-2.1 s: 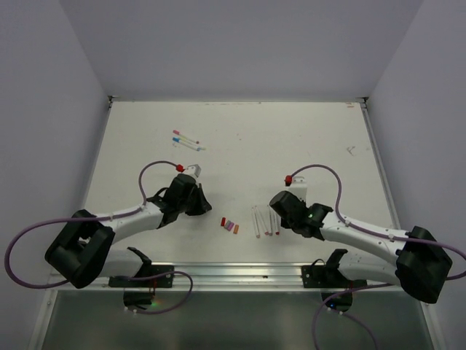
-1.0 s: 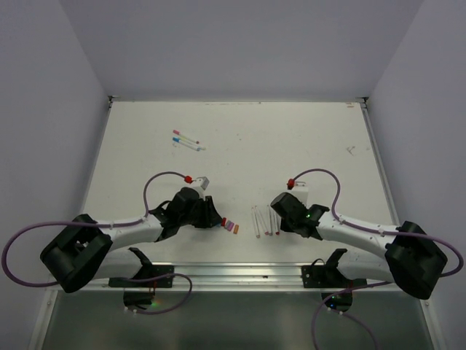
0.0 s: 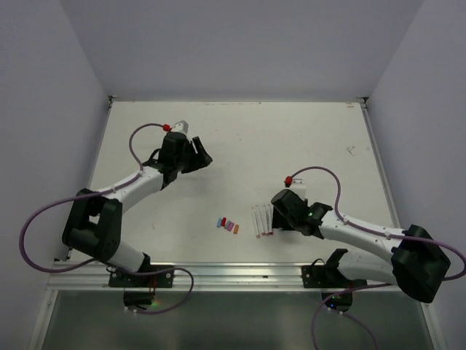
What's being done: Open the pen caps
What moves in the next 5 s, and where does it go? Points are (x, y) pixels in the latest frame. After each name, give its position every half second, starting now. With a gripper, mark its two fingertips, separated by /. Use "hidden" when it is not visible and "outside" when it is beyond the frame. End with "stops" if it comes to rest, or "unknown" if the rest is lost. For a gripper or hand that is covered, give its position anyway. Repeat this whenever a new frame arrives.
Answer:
white pen with blue end: hidden (186, 144) (186, 144) (185, 145) (183, 148) (187, 157) (193, 167) (219, 175) (228, 178) (230, 181) (233, 189)
blue pen cap: hidden hidden hidden hidden hidden hidden (192, 153) (220, 159) (229, 163) (229, 167) (231, 173)
white pen with coral cap: hidden hidden hidden hidden (190, 135) (210, 125) (227, 116) stops
robot's left gripper: (197, 164)/(210, 160) (188, 148)/(199, 143) (183, 151)/(193, 146) (181, 149)/(192, 145) (182, 147)/(182, 147) (175, 176)/(175, 176) (195, 165)/(195, 165) (220, 174)/(220, 174) (229, 179)/(229, 179) (230, 183)/(230, 183) (225, 176)/(234, 175)
robot's right gripper: (275, 220)/(291, 221) (277, 210)/(295, 210) (278, 209)/(296, 209) (279, 208)/(296, 208) (279, 208)/(297, 208) (267, 213)/(284, 211) (251, 212)/(266, 209) (227, 209)/(237, 204) (221, 202)/(229, 197) (224, 197)/(225, 196) (228, 206)/(229, 205)

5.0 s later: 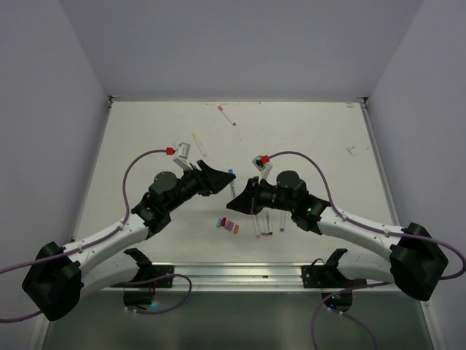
white pen with blue end: (233, 189) (231, 199) (229, 201) (229, 200) (231, 195) (238, 195) hidden hidden hidden hidden hidden
blue pen cap: (231, 174) (228, 184) (226, 187) (226, 185) (228, 182) (226, 182) hidden hidden (209, 218) (212, 218) (213, 219)
robot's left gripper: (225, 176)/(234, 175) (228, 177)/(235, 177) (230, 178)/(233, 178) (230, 178)/(233, 179) (233, 177)/(233, 177) (227, 176)/(227, 176) (213, 191)/(214, 191) (209, 209)/(209, 209) (213, 213)/(213, 213) stops
robot's right gripper: (228, 205)/(229, 204) (228, 217)/(229, 216) (224, 217)/(225, 216) (223, 216)/(224, 216) (226, 213)/(228, 212) (246, 208)/(249, 207) (285, 214)/(287, 214) (291, 221)/(293, 222) (293, 225)/(295, 225) (289, 223)/(294, 224) (286, 222)/(293, 223)

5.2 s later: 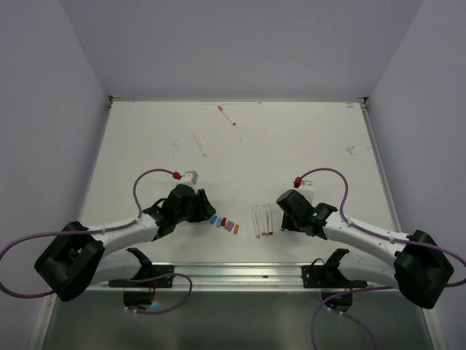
white pen with yellow end: (199, 144) hidden (199, 144) (199, 144) hidden (189, 160) (208, 177) (224, 187) (226, 184) (228, 186) (229, 190)
yellow pen cap: (194, 136) hidden hidden hidden hidden hidden (225, 176) (226, 172) (227, 169) (228, 171) (227, 175)
robot's left gripper: (205, 211)/(214, 210) (189, 158)/(204, 152) (185, 148)/(197, 144) (189, 147)/(200, 142) (190, 147)/(198, 145) (188, 158)/(188, 158) (210, 168)/(210, 168) (226, 186)/(226, 186) (226, 185)/(226, 185) (227, 188)/(227, 188) (226, 190)/(229, 189)
robot's right gripper: (285, 221)/(294, 222) (279, 215)/(299, 217) (282, 213)/(302, 215) (282, 212)/(303, 214) (284, 213)/(304, 215) (284, 214)/(304, 215) (253, 216)/(269, 214) (227, 214)/(237, 209) (220, 211)/(228, 206) (219, 204)/(223, 203) (221, 203)/(222, 202)

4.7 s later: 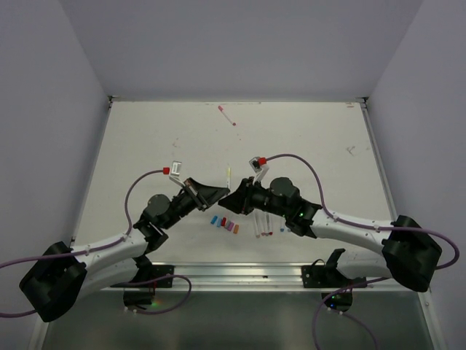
white pen with yellow end: (229, 187) (228, 192) (227, 201) (228, 203) (228, 205) (229, 206) (234, 195) (238, 192) hidden hidden hidden
robot's left gripper: (228, 189)/(228, 189) (224, 184)/(233, 183) (228, 182)/(233, 185) (230, 187)/(231, 188) (229, 188)/(232, 190) (230, 189)/(231, 189) (232, 181)/(233, 181) (235, 180)/(236, 179) (227, 176)/(228, 175) (216, 177)/(218, 177) (208, 208)/(209, 208)
robot's right gripper: (219, 202)/(222, 200) (223, 207)/(225, 206) (224, 219)/(225, 218) (224, 221)/(224, 220) (224, 223)/(224, 222) (224, 224)/(225, 223) (234, 211)/(236, 210) (241, 207)/(244, 206) (245, 214)/(247, 214) (266, 208)/(269, 208) (301, 219)/(304, 220)

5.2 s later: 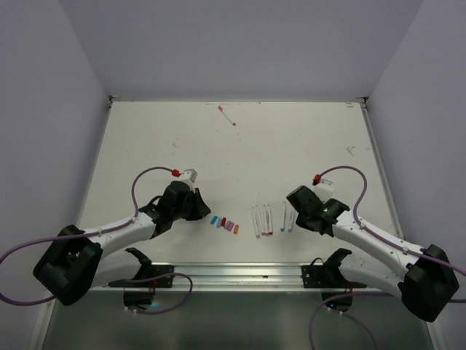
robot's left gripper: (207, 210)/(209, 210) (207, 215)/(209, 214) (205, 216)/(212, 216) (200, 209)/(212, 208) (205, 165)/(222, 161) (220, 135)/(238, 131) (217, 120)/(238, 117) (215, 116)/(235, 116) (218, 116)/(238, 116) (216, 124)/(236, 124) (239, 107)/(242, 107)
robot's right gripper: (304, 220)/(306, 221) (307, 224)/(309, 226) (301, 221)/(306, 223) (294, 219)/(310, 225) (284, 186)/(304, 190) (284, 190)/(304, 193) (286, 196)/(306, 199) stops

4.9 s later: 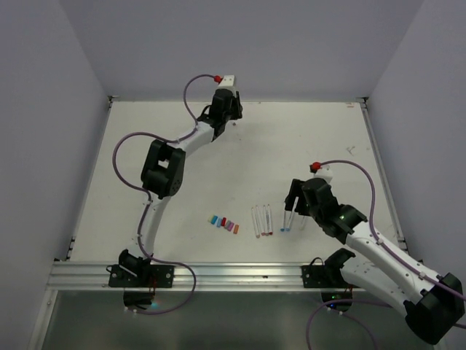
robot's left gripper: (237, 108)/(241, 108) (241, 112)/(241, 112) (238, 118)/(238, 118) (232, 120)/(232, 120) (226, 120)/(226, 120) (227, 125)/(227, 125) (215, 118)/(231, 119) (208, 111)/(224, 115) (208, 114)/(223, 118) (215, 121)/(229, 127) (216, 120)/(227, 125)

